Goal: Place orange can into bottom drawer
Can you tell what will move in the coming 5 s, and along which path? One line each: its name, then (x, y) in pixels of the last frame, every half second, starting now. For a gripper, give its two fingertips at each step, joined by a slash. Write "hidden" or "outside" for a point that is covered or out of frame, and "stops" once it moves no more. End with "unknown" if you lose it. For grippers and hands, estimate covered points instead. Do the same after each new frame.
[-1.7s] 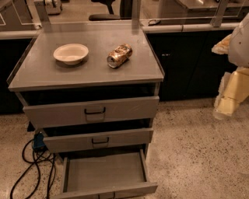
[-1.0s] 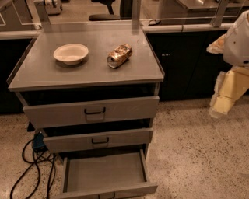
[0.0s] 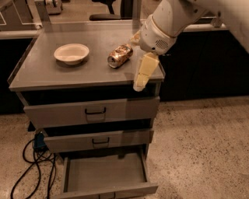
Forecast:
orange can: (120, 56) (120, 56) (120, 56) (120, 56) (120, 56) (120, 56) (120, 56) (120, 56) (121, 56) (115, 56) (95, 56)
robot gripper: (138, 89)/(130, 42) (119, 69)/(122, 28) (113, 62)/(122, 24) (115, 61)/(127, 26) (117, 61)/(130, 27) (115, 59)/(128, 28) (113, 57)/(126, 29) (112, 59)/(125, 32) (108, 64)/(121, 37) (104, 66)/(117, 41) (104, 66)/(118, 44)

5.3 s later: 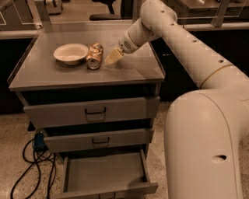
robot gripper: (106, 63)/(114, 52) (105, 64)/(114, 50) (103, 67)/(118, 42) (104, 67)/(117, 42) (104, 68)/(117, 42) (98, 65)/(109, 38) (93, 63)/(101, 34) (93, 65)/(100, 36) (92, 69)/(96, 40) (91, 68)/(95, 41) (91, 67)/(94, 42)

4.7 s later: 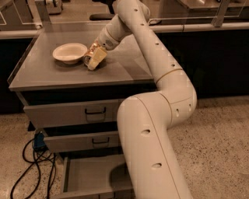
orange can: (94, 54) (93, 53) (93, 52) (94, 46) (104, 23) hidden hidden hidden (103, 6) (126, 37) (145, 61)
robot gripper: (90, 68)/(95, 42) (91, 67)/(94, 43) (91, 66)/(94, 41) (92, 60)/(96, 35) (102, 40)/(105, 15) (107, 15)/(111, 0) (100, 7)/(104, 0) (96, 14)/(102, 0) (100, 33)/(109, 0) (118, 64)/(131, 18) (134, 87)/(152, 38)

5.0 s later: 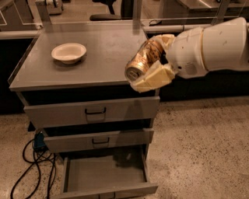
orange can: (145, 61) (150, 67) (145, 84) (137, 107) (131, 126) (127, 143) (123, 161) (126, 163) (130, 163) (131, 162) (130, 161)
robot gripper: (134, 87)/(152, 38) (139, 93)/(157, 45) (135, 109)/(152, 63) (128, 130)/(142, 86) (124, 148)/(136, 106) (120, 163)/(132, 125) (117, 179)/(128, 144) (120, 181)/(131, 147) (124, 180)/(135, 149) (125, 178)/(137, 150) (124, 175)/(135, 149)

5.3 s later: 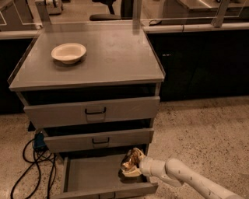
orange can: (130, 161) (127, 160) (125, 160) (124, 160) (124, 161) (125, 162) (124, 163) (123, 162) (123, 162) (123, 162) (121, 168)
robot gripper: (124, 174)/(135, 149) (122, 173)/(132, 149) (119, 172)/(129, 149) (118, 172)/(127, 149) (119, 173)/(128, 151) (120, 174)/(129, 152) (119, 174)/(128, 153) (118, 173)/(127, 153) (118, 173)/(127, 153) (118, 173)/(127, 153) (118, 176)/(128, 152)

